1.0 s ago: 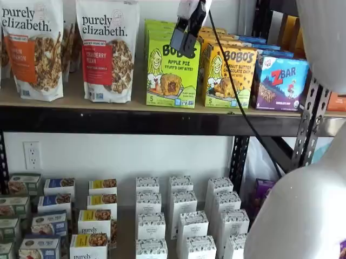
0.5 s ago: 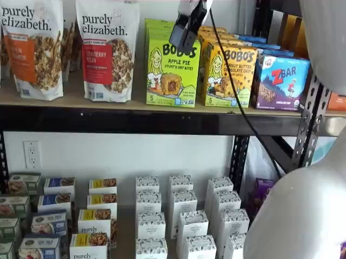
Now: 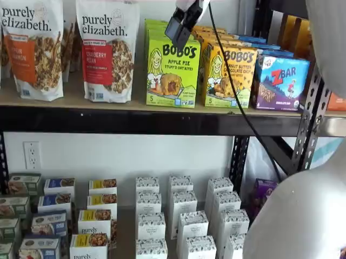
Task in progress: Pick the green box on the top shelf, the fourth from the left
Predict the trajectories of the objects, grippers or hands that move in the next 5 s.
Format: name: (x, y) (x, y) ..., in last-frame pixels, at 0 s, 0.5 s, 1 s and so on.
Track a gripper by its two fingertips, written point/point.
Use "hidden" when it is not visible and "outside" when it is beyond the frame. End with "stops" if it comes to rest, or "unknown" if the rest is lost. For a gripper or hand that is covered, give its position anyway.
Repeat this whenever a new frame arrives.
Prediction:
white gripper with black fingers: (178, 47)/(169, 36) (167, 43)/(161, 28) (170, 44)/(164, 29) (172, 46)/(167, 31) (175, 47)/(170, 32) (175, 51)/(170, 35) (174, 56)/(170, 37) (172, 61)/(169, 40) (170, 65)/(169, 43) (168, 67)/(168, 46) (165, 67)/(168, 50)

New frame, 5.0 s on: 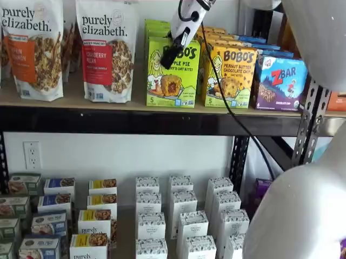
green Bobo's apple pie box: (172, 73) (172, 72) (171, 72) (173, 70) (174, 69) (176, 65) (182, 63) (193, 66) (204, 72) (207, 79) (208, 83)
white gripper with black fingers: (165, 67)/(168, 50) (164, 66)/(167, 54) (163, 65)/(165, 57) (165, 64)/(166, 56) (166, 62)/(167, 54) (167, 58)/(167, 50) (173, 55)/(172, 48) (184, 57)/(182, 50) (194, 61)/(191, 54) (198, 68)/(195, 60) (199, 71)/(196, 63)

